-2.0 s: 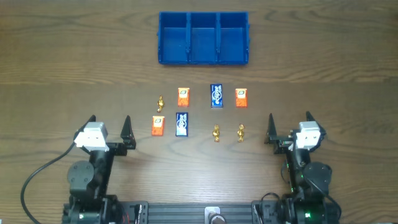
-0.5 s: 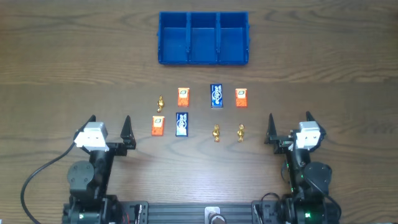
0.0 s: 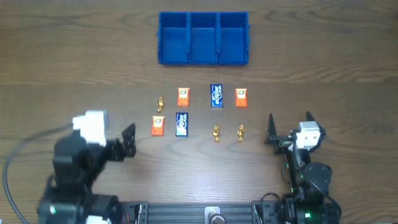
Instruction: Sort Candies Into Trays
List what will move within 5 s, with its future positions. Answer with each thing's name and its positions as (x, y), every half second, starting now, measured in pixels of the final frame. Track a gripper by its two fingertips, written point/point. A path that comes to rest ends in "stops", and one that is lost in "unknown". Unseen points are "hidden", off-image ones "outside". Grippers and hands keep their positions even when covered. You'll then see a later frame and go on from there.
orange Tic Tac box: (158, 126) (158, 126) (159, 119) (166, 88) (172, 57) (173, 50) stops
orange Tic Tac box: (183, 97) (183, 97) (183, 97) (183, 97) (183, 97) hidden hidden hidden (174, 47) stops
robot's left gripper: (105, 117)/(138, 122) (150, 116)/(177, 118) (156, 120)/(166, 121) (170, 36)/(181, 35) (168, 24)/(183, 23) (180, 81)/(207, 83) (180, 97)/(201, 98) (186, 47)/(196, 46) (168, 32)/(186, 32) (245, 72)/(276, 76) (239, 94)/(265, 94)

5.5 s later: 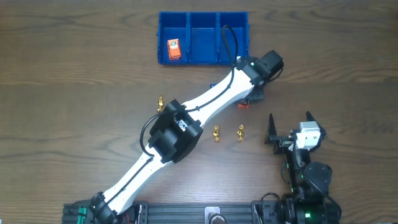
orange Tic Tac box: (243, 98) (173, 25) (173, 46) (170, 50) stops
robot's left gripper: (244, 95)/(253, 94) (164, 12)/(175, 10) (173, 29)/(187, 28) (94, 25)/(136, 21) (95, 106)/(129, 110) (100, 111)/(132, 115) stops
robot's right gripper: (273, 113)/(307, 111) (273, 113)/(307, 111) (273, 113)/(307, 111) (273, 113)/(307, 111) (273, 113)/(307, 111) (273, 113)/(307, 111) (272, 110)/(304, 109) (180, 97)/(210, 92) (169, 124)/(197, 124) (181, 122)/(189, 122) (198, 8)/(209, 8)

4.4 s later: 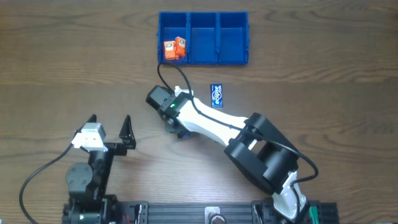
blue Eclipse mint pack: (183, 125) hidden (203, 44) hidden (203, 44) (205, 45) (207, 47) hidden (210, 49) (210, 49) hidden
blue Eclipse mint pack: (216, 96) (216, 96) (216, 96) (216, 96) (216, 96) (209, 75) (202, 54) hidden (197, 47) (197, 47) hidden
robot's right gripper: (179, 122)/(189, 122) (196, 15)/(207, 15) (196, 23)/(212, 23) (200, 59)/(226, 58) (208, 95)/(222, 95) (202, 37)/(212, 38) (201, 33)/(210, 34) (172, 46)/(193, 44) (152, 94)/(172, 93) (157, 101)/(167, 101) (184, 55)/(188, 55)

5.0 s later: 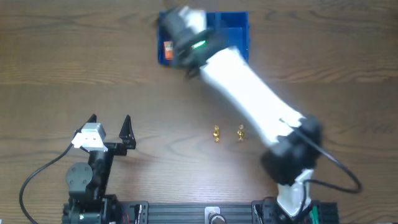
gold-wrapped candy: (216, 133) (216, 133) (216, 133) (216, 133) hidden hidden hidden (230, 49) (234, 52) (237, 54) hidden
robot's right gripper: (184, 55)/(188, 55) (229, 30)/(233, 30) (216, 44)/(237, 45) (208, 129)/(227, 128) (210, 133)/(224, 133) (213, 130)/(218, 130) (235, 21)/(240, 22) (226, 37)/(246, 38) (235, 129)/(252, 131) (238, 130)/(244, 131) (241, 40)/(246, 41)

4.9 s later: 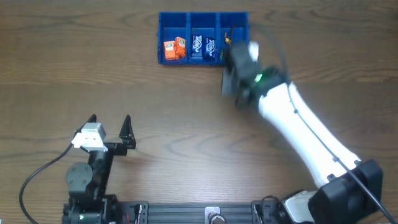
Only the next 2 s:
robot's right gripper: (235, 82)/(239, 83) (235, 25)/(240, 25) (231, 19)/(264, 20) (287, 105)/(321, 110) (277, 111)/(310, 112)

